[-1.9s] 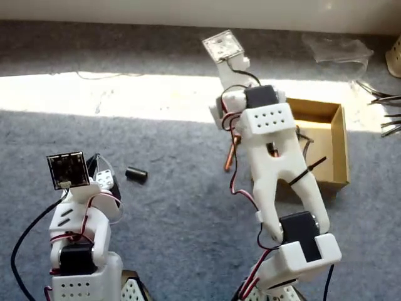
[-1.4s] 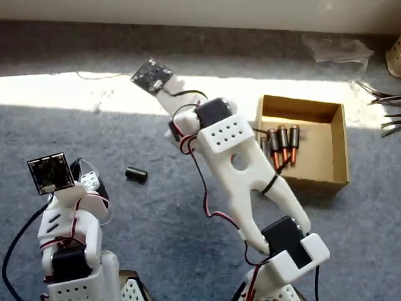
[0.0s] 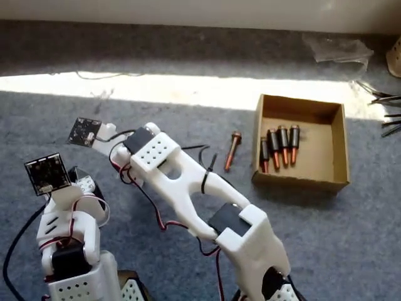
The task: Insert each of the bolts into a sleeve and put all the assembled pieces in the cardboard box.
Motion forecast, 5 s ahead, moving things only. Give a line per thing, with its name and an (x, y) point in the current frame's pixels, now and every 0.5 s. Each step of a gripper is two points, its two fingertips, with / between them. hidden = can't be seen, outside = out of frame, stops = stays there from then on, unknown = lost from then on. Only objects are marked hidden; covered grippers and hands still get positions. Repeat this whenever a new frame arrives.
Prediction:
right gripper: (130, 174)/(142, 161) (131, 178)/(141, 164) (133, 181)/(141, 167) (133, 181)/(141, 168) (132, 181)/(140, 168) (133, 181)/(139, 169) (134, 180)/(141, 169) (144, 177)/(151, 166) (174, 162)/(184, 156) (189, 170)/(200, 164) (191, 169)/(202, 162)

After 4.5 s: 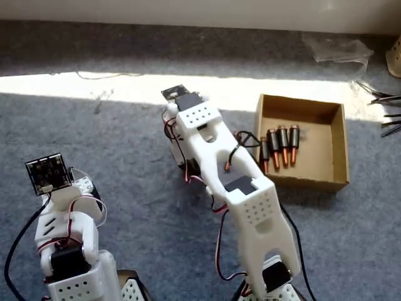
black sleeve: (195, 168) (197, 166) (199, 168) (201, 172) (201, 175) (201, 175) (202, 173) (203, 171) hidden hidden hidden
left gripper: (69, 169)/(72, 169) (69, 169)/(72, 169) (69, 169)/(72, 169) (69, 169)/(72, 169) (69, 169)/(72, 169) (69, 169)/(72, 169) (69, 169)/(72, 169) (69, 169)/(72, 169) (69, 169)/(72, 169) (76, 169)/(79, 169) (91, 168)/(94, 169)
right gripper: (190, 171)/(201, 164) (191, 169)/(202, 162) (194, 171)/(205, 164) (195, 176)/(206, 169) (196, 178)/(206, 170) (196, 178)/(206, 170) (197, 176)/(207, 168) (195, 167)/(206, 159) (190, 150)/(201, 141) (193, 149)/(205, 140) (208, 164)/(221, 157)

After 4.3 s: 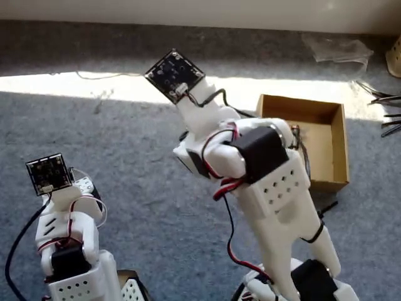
black sleeve: hidden hidden hidden (233, 184) (240, 184) (255, 178) (267, 177) (270, 178) stops
left gripper: (69, 169)/(72, 169) (84, 168)/(87, 169) (99, 168)/(102, 169) (116, 164)/(119, 165) (142, 152)/(146, 153) (177, 139)/(182, 140) (202, 132)/(210, 135) (216, 129)/(227, 133) (225, 130)/(239, 135) (227, 136)/(241, 140) (228, 138)/(240, 142)
right gripper: (187, 141)/(198, 132) (201, 157)/(214, 149) (216, 173)/(230, 166) (225, 183)/(240, 177) (231, 181)/(247, 175) (247, 175)/(263, 172) (259, 173)/(276, 173) (262, 174)/(278, 174) stops

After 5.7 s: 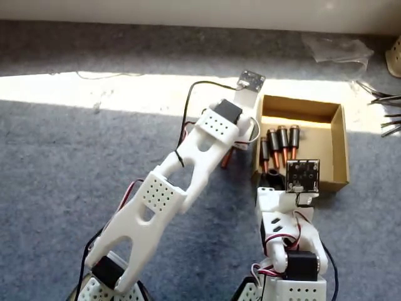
black sleeve: (271, 179) (271, 179) (271, 179) (271, 179) (269, 179) (261, 179) (257, 179) (246, 175) (223, 166) (205, 164) (194, 169)
copper bolt: (231, 149) (231, 149) (230, 149) (220, 157) (215, 159) (209, 154) (195, 138) (172, 120) (156, 119) (140, 126) (147, 128)
left gripper: (230, 139)/(239, 142) (230, 138)/(238, 141) (229, 139)/(237, 142) (221, 147)/(229, 150) (216, 148)/(224, 152) (210, 144)/(218, 148) (195, 125)/(204, 129) (172, 107)/(181, 111) (156, 104)/(166, 108) (139, 111)/(150, 115) (145, 114)/(158, 118)
right gripper: (264, 175)/(280, 175) (264, 175)/(280, 175) (264, 175)/(280, 175) (264, 175)/(280, 175) (262, 175)/(278, 175) (253, 175)/(269, 174) (249, 175)/(266, 174) (238, 172)/(254, 169) (214, 163)/(230, 158) (196, 162)/(212, 155) (185, 167)/(199, 160)

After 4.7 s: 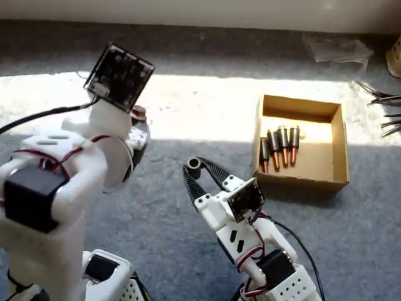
black sleeve: (194, 169) (194, 169) (200, 165) (202, 164) stops
copper bolt: (135, 129) (156, 127) (171, 125) (179, 122) (190, 128) (196, 134) (197, 136) (198, 139) (199, 139) (200, 141) (201, 144)
left gripper: (132, 114)/(144, 118) (154, 114)/(167, 119) (166, 112)/(181, 115) (170, 110)/(186, 111) (181, 117)/(196, 118) (189, 122)/(204, 125) (190, 124)/(205, 128) (191, 128)/(206, 131) (192, 127)/(207, 130) (193, 129)/(208, 132) (194, 132)/(209, 135)
right gripper: (185, 167)/(200, 159) (184, 167)/(199, 160) (191, 163)/(206, 156) stops

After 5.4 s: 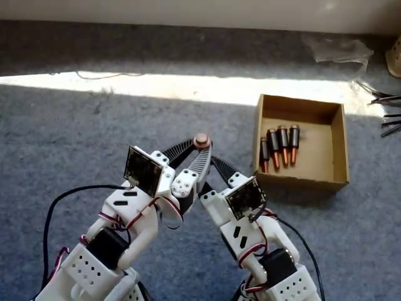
black sleeve: hidden hidden hidden hidden (201, 165) (201, 166) (202, 166) (202, 168) (208, 168) (226, 161) (244, 156)
copper bolt: (202, 151) (202, 154) (201, 155) (202, 159) (201, 164) (201, 167) (202, 167) (202, 169) (208, 169) (226, 162) (244, 156)
left gripper: (195, 140)/(210, 144) (195, 143)/(210, 146) (194, 145)/(209, 148) (195, 148)/(211, 152) (192, 143)/(216, 152) (180, 130)/(211, 141) (146, 107)/(176, 113) (102, 103)/(118, 103) (100, 129)/(104, 130) (120, 158)/(123, 159) (119, 174)/(123, 174)
right gripper: (194, 164)/(209, 157) (193, 164)/(209, 157) (193, 164)/(208, 157) (194, 164)/(209, 157) (193, 164)/(209, 157) (193, 164)/(209, 157) (193, 164)/(209, 157) (193, 165)/(209, 158) (199, 165)/(214, 159) (218, 157)/(234, 152) (236, 150)/(253, 147)

